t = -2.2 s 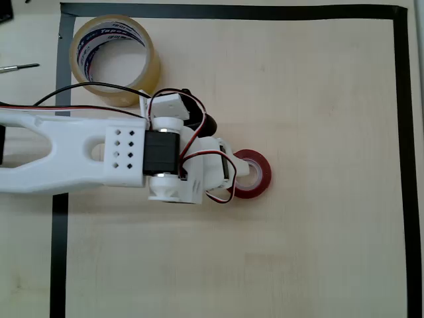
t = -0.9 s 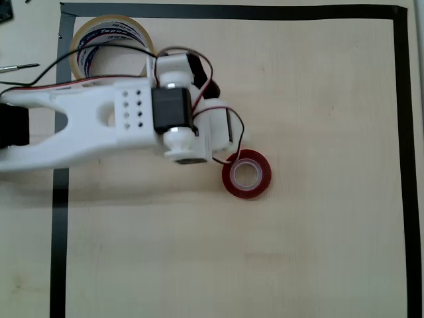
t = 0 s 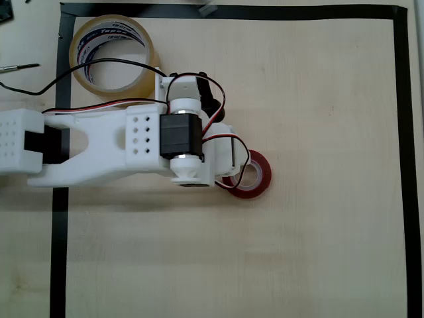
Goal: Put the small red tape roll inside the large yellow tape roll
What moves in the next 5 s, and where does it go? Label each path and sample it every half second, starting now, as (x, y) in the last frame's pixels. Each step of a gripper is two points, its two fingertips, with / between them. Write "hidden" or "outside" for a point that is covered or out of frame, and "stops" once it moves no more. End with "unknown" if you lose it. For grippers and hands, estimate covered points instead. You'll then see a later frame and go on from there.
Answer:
small red tape roll: (246, 174) (246, 174) (246, 174) (246, 174) (246, 174) (246, 174) (246, 174) (246, 174) (241, 180) (238, 184) (238, 185)
gripper: (206, 165)/(243, 164) (208, 166)/(245, 164) (211, 166)/(246, 165) (211, 165)/(238, 165) (210, 165)/(242, 165) (205, 165)/(243, 166) (203, 166)/(241, 166) (211, 171)/(248, 171) (204, 177)/(242, 177) (202, 181)/(241, 182) (201, 183)/(241, 185)

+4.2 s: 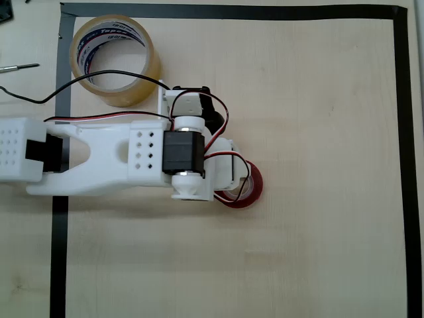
small red tape roll: (238, 184) (238, 185) (238, 186) (238, 187) (231, 189) (230, 188) (225, 176) (217, 156) (163, 97) (137, 74) (111, 52)
gripper: (204, 178)/(242, 179) (202, 184)/(242, 186) (199, 189)/(238, 192) (204, 193)/(241, 196) (209, 193)/(220, 193) (209, 193)/(219, 193) (204, 180)/(214, 180) (191, 164)/(201, 163) (135, 108)/(146, 105) (92, 83)/(102, 79) (86, 68)/(95, 62)

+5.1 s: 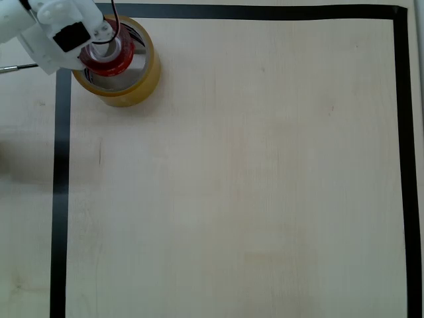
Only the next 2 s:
small red tape roll: (106, 48) (112, 53) (118, 59) stops
gripper: (85, 66)/(94, 60) (83, 65)/(111, 48) (116, 87)/(149, 73) (96, 135)/(118, 132) (101, 153)/(115, 152)

